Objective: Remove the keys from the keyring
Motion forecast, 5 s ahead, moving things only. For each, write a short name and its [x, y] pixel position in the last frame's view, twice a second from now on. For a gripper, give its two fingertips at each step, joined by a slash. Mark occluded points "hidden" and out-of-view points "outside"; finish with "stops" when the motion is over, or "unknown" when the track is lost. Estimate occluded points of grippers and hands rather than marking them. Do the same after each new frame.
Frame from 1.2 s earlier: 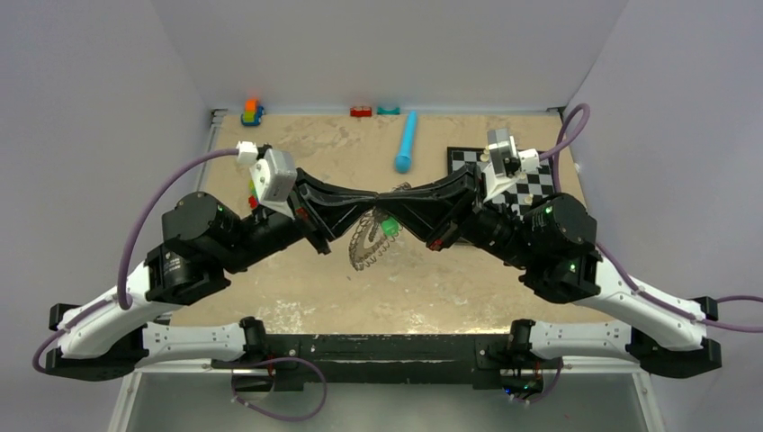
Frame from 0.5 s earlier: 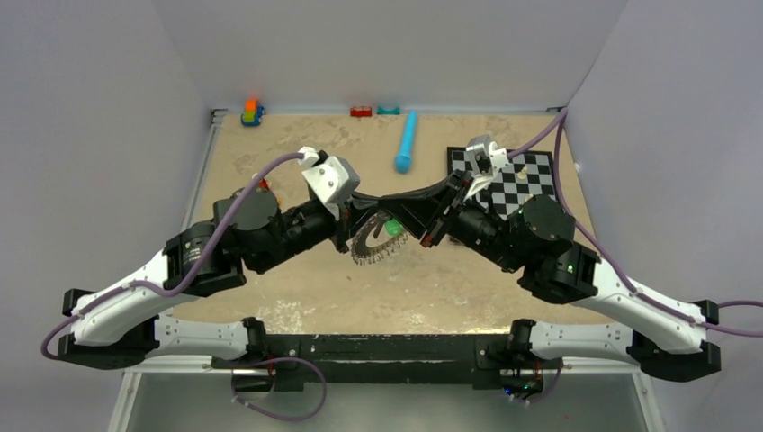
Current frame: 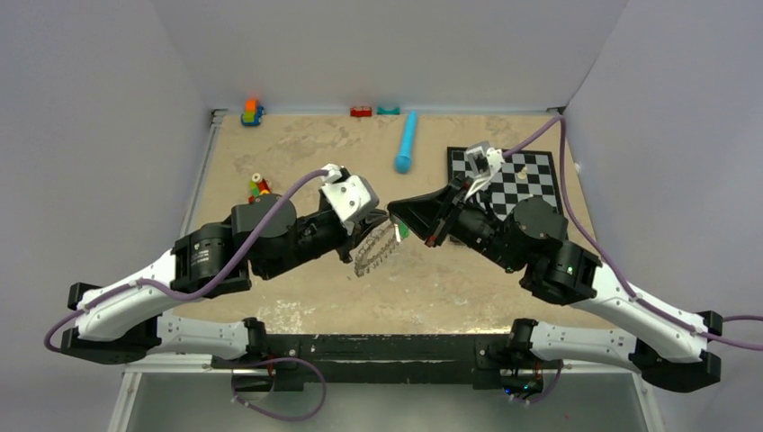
large metal keyring disc: [377, 246] [395, 301] [428, 326] [428, 326] [428, 326] [428, 326] [428, 326] [428, 326] [424, 321] [417, 301] [415, 283]
key with green tag: [401, 230] hidden [389, 219] [370, 237] [348, 244] [358, 251] [365, 254] stops
robot's left gripper: [387, 216]/[387, 216] [398, 213]/[398, 213] [372, 204]/[372, 204] [338, 214]/[338, 214] [328, 225]/[328, 225] [327, 233]/[327, 233] [329, 234]/[329, 234] [330, 238]/[330, 238] [331, 239]/[331, 239] [330, 239]/[330, 239] [318, 239]/[331, 245]
robot's right gripper: [388, 204]/[388, 204] [383, 211]/[383, 211] [392, 210]/[392, 210] [374, 227]/[374, 227] [353, 235]/[353, 235] [363, 241]/[366, 241] [379, 229]/[398, 227] [418, 272]/[436, 275] [400, 297]/[420, 301] [392, 264]/[411, 267] [395, 243]/[416, 243]

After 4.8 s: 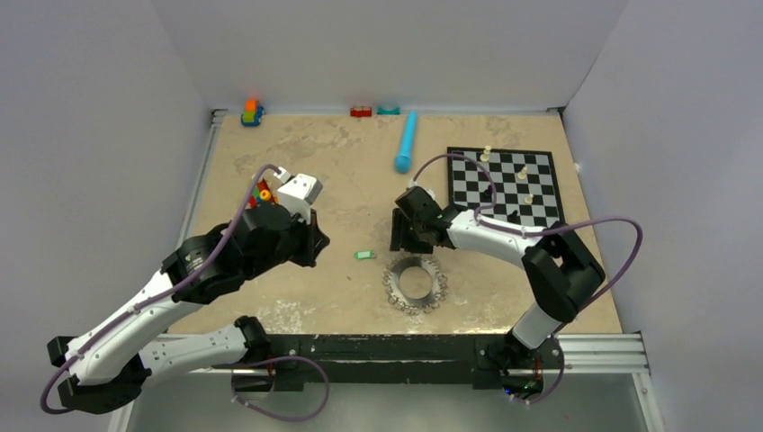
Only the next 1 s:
robot's left gripper: [328, 239]/[328, 239] [306, 236]/[342, 249] [286, 242]/[321, 258]
robot's right gripper: [393, 249]/[412, 250] [396, 223]/[426, 217] [437, 216]/[469, 212]

